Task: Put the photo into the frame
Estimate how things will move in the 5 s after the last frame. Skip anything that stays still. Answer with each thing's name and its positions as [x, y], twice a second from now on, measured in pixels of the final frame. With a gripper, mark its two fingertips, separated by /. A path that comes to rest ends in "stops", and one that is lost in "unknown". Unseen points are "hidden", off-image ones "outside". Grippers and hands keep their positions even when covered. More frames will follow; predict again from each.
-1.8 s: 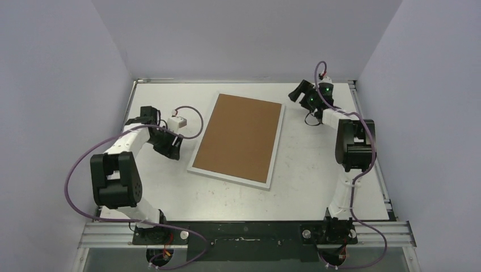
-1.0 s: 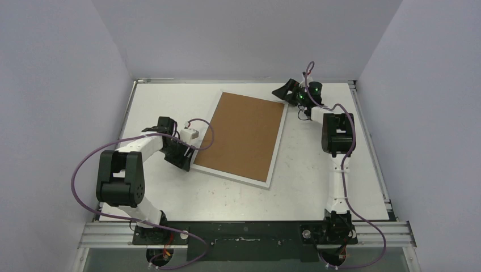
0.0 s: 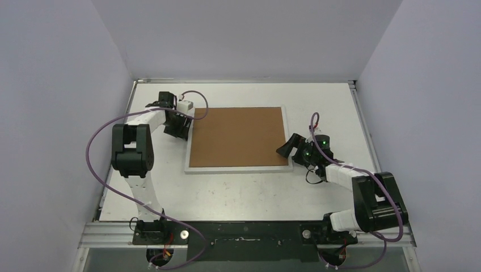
robot's right gripper: [278, 150]/[292, 156] [276, 130]/[291, 137] [272, 134]/[286, 141] [269, 131]/[281, 140] [270, 129]/[285, 137] [281, 134]/[297, 141] [281, 135]/[295, 143] [280, 136]/[294, 144] stops

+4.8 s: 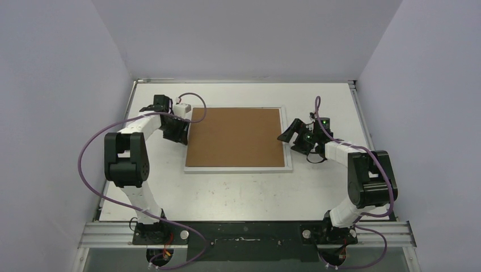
robot's left gripper: [179, 141]/[187, 143] [179, 142]/[187, 144] [183, 142]/[190, 144] [183, 141]/[191, 143] [184, 134]/[194, 136] [188, 147]/[197, 150] [195, 152]/[203, 160] [205, 165]/[209, 178] [197, 155]/[202, 168] [197, 146]/[204, 159] [185, 122]/[194, 127]
robot's right gripper: [279, 138]/[292, 147] [278, 138]/[291, 148] [278, 139]/[290, 148] [277, 139]/[290, 148] [271, 128]/[289, 133] [257, 109]/[276, 111] [269, 99]/[284, 101] [264, 93]/[278, 96] [272, 109]/[286, 111] [284, 116]/[299, 122] [291, 118]/[304, 128]

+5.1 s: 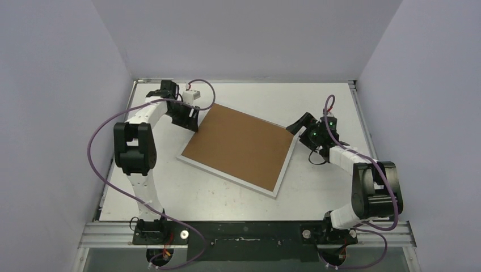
robot's left gripper: [188, 127]/[197, 131] [190, 131]/[199, 133] [192, 132]/[200, 135] [193, 132]/[201, 135] [193, 132]/[201, 135] [193, 132]/[201, 135] [194, 132]/[201, 135] [196, 131]/[203, 135] [194, 134]/[202, 137] [175, 153]/[184, 159] [177, 155]/[187, 163]
robot's right gripper: [288, 128]/[300, 139] [282, 132]/[294, 144] [281, 132]/[292, 144] [281, 133]/[291, 145] [281, 134]/[292, 146] [278, 135]/[289, 146] [277, 134]/[288, 146] [277, 129]/[288, 140] [289, 112]/[303, 121] [287, 115]/[301, 124] [283, 129]/[296, 139]

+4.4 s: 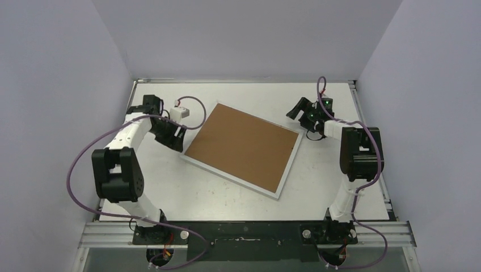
white picture frame with brown backing: [243, 148] [241, 147] [239, 145] [236, 141] [236, 141] [235, 142] [234, 142] stops
robot's left gripper: [173, 145]/[183, 151] [178, 158]/[187, 167] [178, 127]/[189, 133] [179, 130]/[189, 131] [187, 142]/[197, 141] [189, 144]/[199, 143] stops
robot's right gripper: [287, 115]/[301, 124] [284, 126]/[297, 135] [271, 148]/[285, 158] [280, 133]/[293, 143] [271, 139]/[284, 147] [270, 140]/[283, 149] [270, 146]/[282, 155] [266, 153]/[280, 161] [265, 141]/[278, 149] [262, 148]/[275, 156] [262, 148]/[274, 156]

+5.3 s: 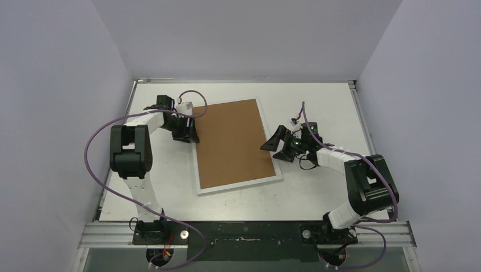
robot's left gripper: [191, 141]/[199, 141] [191, 141]/[199, 141] [191, 141]/[199, 141] [191, 141]/[199, 141] [192, 142]/[200, 142] [183, 139]/[192, 140] [184, 153]/[193, 156] [186, 154]/[195, 156] [187, 153]/[196, 157] [186, 153]/[196, 156] [179, 150]/[189, 154]
robot's right gripper: [261, 148]/[273, 156] [259, 149]/[271, 157] [258, 149]/[271, 157] [257, 149]/[269, 156] [261, 136]/[274, 144] [270, 133]/[283, 141] [265, 142]/[278, 150] [265, 143]/[277, 151] [262, 145]/[275, 154] [260, 143]/[273, 152] [252, 151]/[266, 158]

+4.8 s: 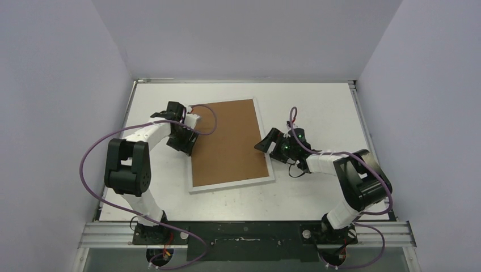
white picture frame with brown backing: [227, 144] [223, 145] [229, 144] [227, 146] [223, 150] [220, 153] stops
robot's left gripper: [181, 150]/[191, 155] [178, 148]/[187, 153] [183, 145]/[193, 149] [185, 133]/[195, 135] [189, 130]/[198, 131] stops
robot's right gripper: [254, 147]/[268, 155] [250, 156]/[264, 162] [258, 134]/[271, 141] [261, 120]/[274, 127] [256, 135]/[268, 142] [250, 158]/[263, 164] [259, 119]/[270, 127] [256, 121]/[268, 130] [256, 121]/[267, 130] [256, 120]/[267, 130] [251, 117]/[262, 126]

